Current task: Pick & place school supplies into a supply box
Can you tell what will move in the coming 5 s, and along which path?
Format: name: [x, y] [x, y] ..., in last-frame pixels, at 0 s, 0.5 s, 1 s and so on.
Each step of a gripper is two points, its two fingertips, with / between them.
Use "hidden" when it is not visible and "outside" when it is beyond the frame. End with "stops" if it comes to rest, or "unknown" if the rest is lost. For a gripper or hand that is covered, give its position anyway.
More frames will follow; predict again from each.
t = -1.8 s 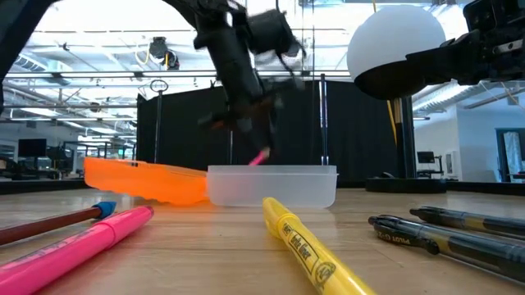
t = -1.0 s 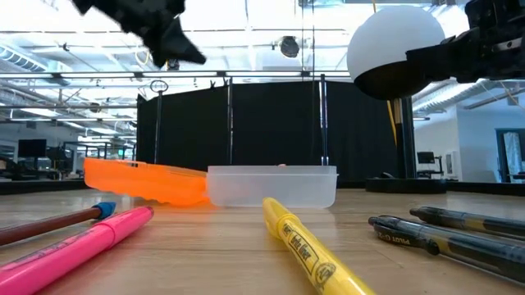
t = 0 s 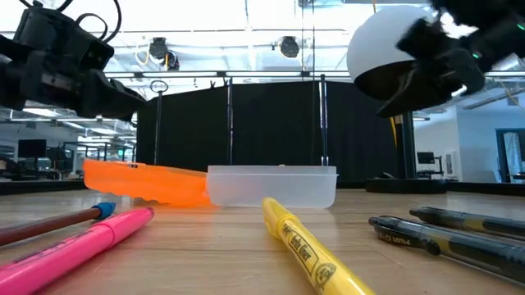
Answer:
pink pencil: [259, 179] [259, 179] [259, 179] [259, 179] [259, 179] hidden hidden hidden hidden [251, 158] [250, 156]
robot's left gripper: [149, 103]/[148, 103] [132, 102]/[132, 102] [135, 95]/[133, 95] [134, 103]/[132, 102] [133, 105]/[131, 105] [132, 108]/[130, 107] stops
robot's right gripper: [374, 112]/[374, 112] [327, 110]/[327, 110] [286, 137]/[286, 137] [254, 153]/[249, 150] [250, 169]/[242, 165] [254, 186]/[246, 182] [254, 191]/[244, 187] [253, 203]/[246, 200] [253, 194]/[252, 194] [249, 170]/[247, 170] [243, 169]/[241, 168]

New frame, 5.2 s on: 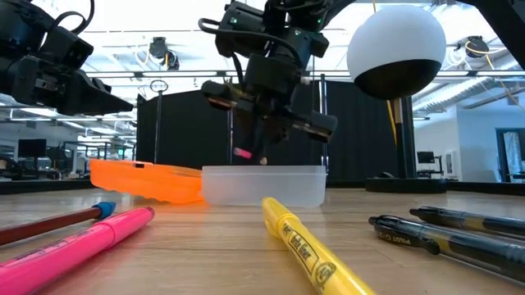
black pen: [477, 223] [477, 223] [477, 223] [477, 223] [477, 223] [477, 223] [477, 223] [477, 223] [477, 223] [476, 212] [466, 157]
robot's left gripper: [131, 110]/[130, 110] [131, 110]/[129, 110] [131, 110]/[129, 110] [132, 109]/[130, 109] [132, 108]/[130, 107] [134, 100]/[133, 99] [136, 94]/[134, 93] stops
robot's right gripper: [241, 174]/[239, 173] [245, 194]/[244, 193] [245, 202]/[239, 199] [247, 161]/[240, 156] outside outside outside [475, 130]/[503, 135] [486, 225]/outside outside outside

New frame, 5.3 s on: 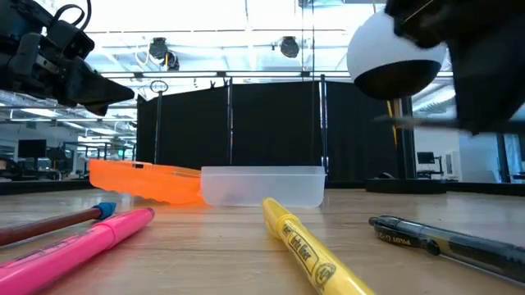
black pen: [461, 124] [310, 78] [256, 122] [244, 163] hidden hidden hidden hidden hidden hidden hidden
robot's left gripper: [134, 94]/[132, 93] [136, 91]/[135, 90] [138, 85]/[136, 84] [138, 82]/[136, 81] [138, 82]/[136, 81] [137, 84]/[136, 82] [134, 87]/[132, 86] [135, 81]/[134, 80] [134, 91]/[132, 90] [140, 94]/[139, 93] [145, 47]/[145, 47]
robot's right gripper: [445, 139]/[450, 141] [294, 79]/[297, 81] [243, 131]/[246, 134] [239, 169]/[242, 171] [260, 191]/[263, 192] [254, 182]/[268, 189] [259, 75]/[266, 81] [315, 15]/[315, 15] [381, 62]/[381, 62] [402, 78]/[402, 78] [402, 76]/[402, 76]

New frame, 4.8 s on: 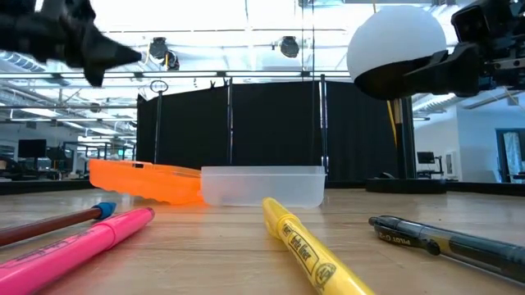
robot's left gripper: [141, 59]/[141, 59] [158, 14]/[158, 14] [186, 4]/[186, 4] [116, 116]/[116, 116] [111, 126]/[114, 125] [93, 157]/[129, 155] [103, 179]/[133, 182] [78, 204]/[109, 209] [86, 232]/[115, 237] [96, 230]/[124, 235] [106, 225]/[133, 230]
robot's right gripper: [401, 75]/[401, 75] [414, 49]/[414, 49] [429, 38]/[429, 38] [429, 43]/[429, 43] [429, 43]/[429, 43] [429, 44]/[429, 44] [429, 46]/[429, 46] stops

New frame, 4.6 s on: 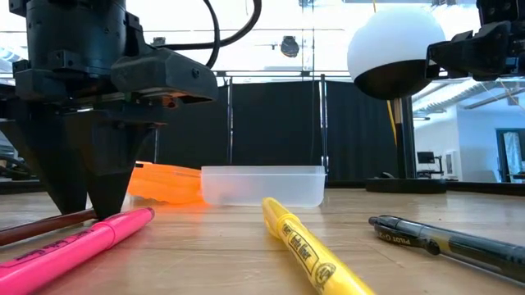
brown pencil with blue eraser: [52, 224] [52, 224] [52, 224] [51, 224] [67, 194] [107, 120] [172, 62] [238, 97] [251, 146] [244, 157] hidden
robot's left gripper: [96, 230]/[124, 235] [118, 220]/[144, 225] [97, 230]/[125, 235] [81, 217]/[110, 220] [78, 221]/[103, 224] [105, 208]/[108, 208] [219, 69]/[221, 67] [272, 105]/[274, 104] [281, 152]/[283, 151] [270, 158]/[272, 157] [259, 170]/[261, 169]

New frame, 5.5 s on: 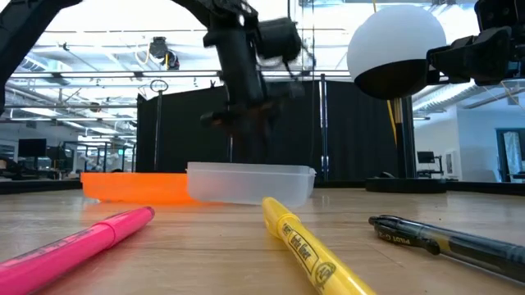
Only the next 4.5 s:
clear supply box with orange lid: [199, 184] [198, 183] [198, 182] [198, 181] [218, 184] stops
robot's left gripper: [255, 161]/[270, 158] [236, 113]/[237, 113] [222, 164]/[222, 164] [203, 181]/[203, 181] [203, 179]/[203, 179] [223, 52]/[223, 52] [176, 40]/[176, 39] [150, 72]/[150, 72] [143, 112]/[143, 112] [148, 116]/[148, 116]
robot's right gripper: [430, 56]/[430, 56] [429, 50]/[429, 50] [429, 50]/[429, 50] [430, 56]/[430, 56] [430, 57]/[430, 57] [430, 58]/[430, 58] [428, 51]/[428, 51] [427, 35]/[427, 35] [405, 29]/[405, 29] [353, 36]/[353, 36]

